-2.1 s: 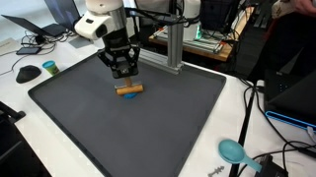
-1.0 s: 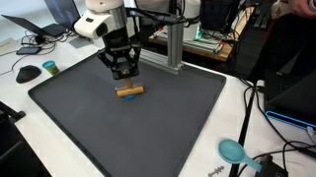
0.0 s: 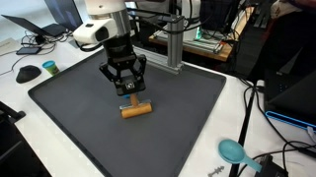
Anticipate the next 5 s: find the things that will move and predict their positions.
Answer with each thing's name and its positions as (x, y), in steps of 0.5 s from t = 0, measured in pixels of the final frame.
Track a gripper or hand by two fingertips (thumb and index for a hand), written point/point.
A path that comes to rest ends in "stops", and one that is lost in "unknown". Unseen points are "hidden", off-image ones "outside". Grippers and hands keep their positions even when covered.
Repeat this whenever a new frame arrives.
wooden hand roller: (136, 107) (134, 94) (137, 78) (145, 69) (146, 69) (142, 73) (134, 79) (129, 84) (128, 89) (128, 91) (129, 91)
gripper: (125, 88)/(137, 85) (120, 80)/(133, 78) (123, 49)/(134, 49) (133, 40)/(141, 42) (135, 43)/(139, 47) (134, 45)/(136, 50) (123, 53)/(122, 58) (122, 58)/(120, 64) (121, 64)/(119, 70) (120, 66)/(118, 73) (120, 67)/(119, 74)

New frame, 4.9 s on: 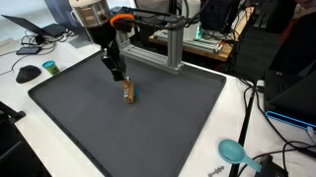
human hand: outside (294, 1)/(299, 8) (294, 2)/(299, 9) (293, 3)/(298, 11) (292, 4)/(298, 12) (292, 4)/(298, 12) (292, 4)/(298, 12) (292, 3)/(298, 11) (292, 2)/(297, 8) (291, 1)/(296, 5) (286, 1)/(292, 6)

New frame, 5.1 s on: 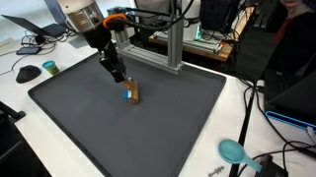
wooden hand roller: (132, 91) (131, 91) (130, 91) (130, 91) (129, 91) (129, 91) (129, 92) (128, 92) (128, 92) stops
human hand: (285, 1)/(291, 6) (279, 3)/(287, 8) (276, 3)/(285, 10) (275, 5)/(285, 12) (275, 6)/(286, 14) (276, 6)/(287, 15) (278, 7)/(289, 15) (281, 7)/(291, 16) (283, 7)/(293, 17) (284, 8)/(294, 18) (282, 8)/(292, 19)

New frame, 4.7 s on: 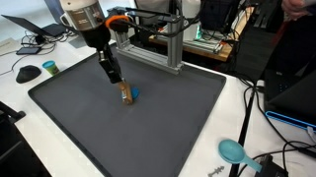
wooden hand roller: (126, 93) (125, 93) (120, 94) (115, 96) (111, 96) (103, 82) (117, 73) (127, 75) (132, 81) (132, 86) (130, 88)
human hand: (285, 8)/(294, 19) (280, 8)/(290, 19) (281, 5)/(290, 13) (283, 2)/(291, 7) outside outside outside outside outside outside outside
gripper: (114, 69)/(115, 76) (113, 69)/(114, 76) (112, 69)/(112, 76) (106, 71)/(106, 77) (99, 72)/(101, 77) (92, 58)/(98, 62) (106, 46)/(117, 48) (120, 52)/(132, 52) (123, 59)/(135, 59) (123, 66)/(134, 65) (120, 67)/(131, 65)

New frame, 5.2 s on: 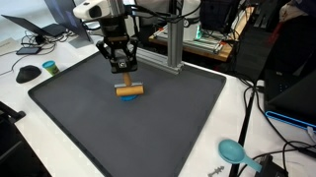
human hand: outside outside (291, 3)/(300, 10) (286, 4)/(296, 11) (281, 4)/(291, 11) (277, 3)/(288, 10) (274, 3)/(285, 10) (272, 3)/(283, 9) (271, 3)/(281, 10) stops

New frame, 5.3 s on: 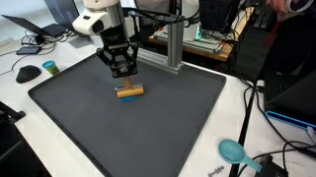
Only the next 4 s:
human hand: (269, 4)/(279, 12) (268, 4)/(277, 13) (267, 4)/(277, 13) (267, 4)/(277, 13) (271, 3)/(280, 9) (274, 1)/(283, 5) outside outside outside

